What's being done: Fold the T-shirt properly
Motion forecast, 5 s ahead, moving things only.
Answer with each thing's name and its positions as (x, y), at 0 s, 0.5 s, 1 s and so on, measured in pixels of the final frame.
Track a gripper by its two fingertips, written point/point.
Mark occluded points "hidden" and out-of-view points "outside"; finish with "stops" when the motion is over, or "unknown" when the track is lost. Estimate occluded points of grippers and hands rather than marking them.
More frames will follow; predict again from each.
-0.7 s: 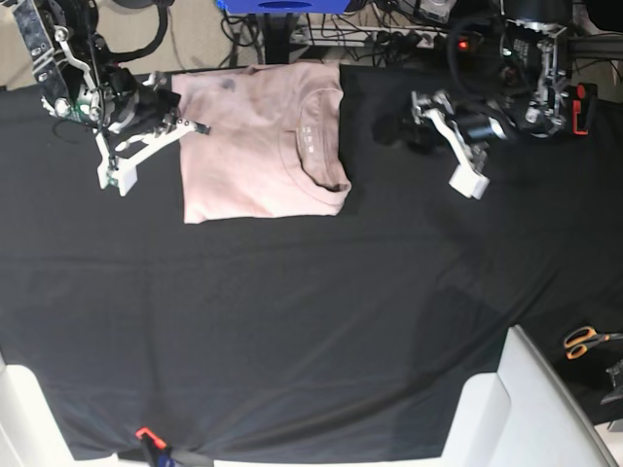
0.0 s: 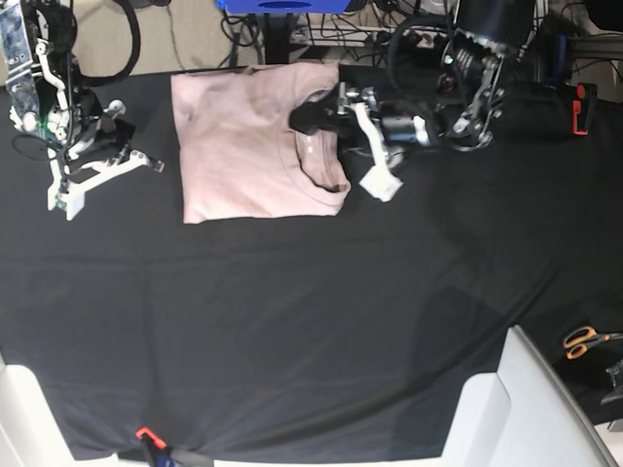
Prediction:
pink T-shirt: (261, 143) (263, 142) (277, 144) (302, 160) (300, 182) (291, 181) (292, 181) (292, 186) (292, 191) stops
robot's left gripper: (326, 139)/(296, 123) (291, 129)/(286, 126) (324, 143)/(321, 140) (338, 181)/(337, 175) (303, 209)/(304, 204) (304, 211)/(305, 205) (298, 211)/(299, 205) (295, 240)/(302, 195) (295, 275)/(303, 228) (303, 259)/(303, 259) (335, 164)/(335, 164)
robot's right gripper: (118, 166)/(117, 165) (118, 159)/(117, 159) (118, 161)/(118, 161) (120, 161)/(120, 160) (125, 159)/(125, 159) (124, 159)/(124, 159) (123, 162)/(122, 162) (123, 162)/(123, 161) (123, 161)/(123, 161) (161, 156)/(160, 156) (166, 161)/(166, 161)

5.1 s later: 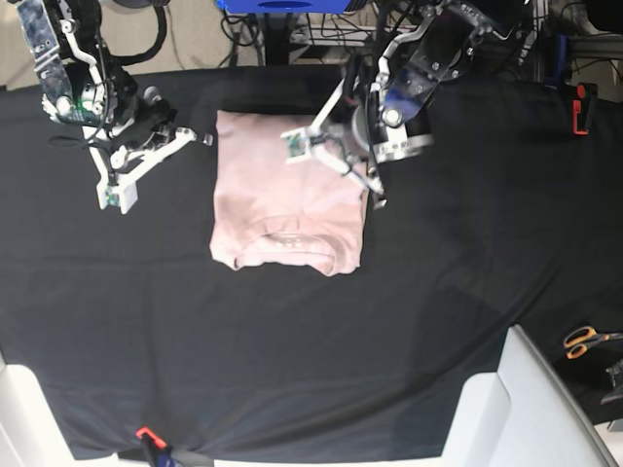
pink T-shirt: (292, 192) (292, 192) (293, 188) (295, 182) stops
robot's left gripper: (342, 143)/(342, 143) (355, 123)/(355, 123) (343, 141)/(343, 141) (351, 130)/(351, 130) (340, 139)/(340, 139) (347, 116)/(347, 115) (348, 111)/(348, 111) (359, 118)/(359, 118) (413, 24)/(413, 24) outside (378, 23)/(378, 23)
robot's right gripper: (166, 161)/(166, 160) (165, 159)/(165, 159) (165, 156)/(165, 156) (165, 157)/(165, 157) (228, 138)/(227, 138) (264, 144)/(263, 144) (251, 133)/(250, 134) (263, 141)/(263, 141) (184, 42)/(183, 42) outside (166, 21)/(165, 21)

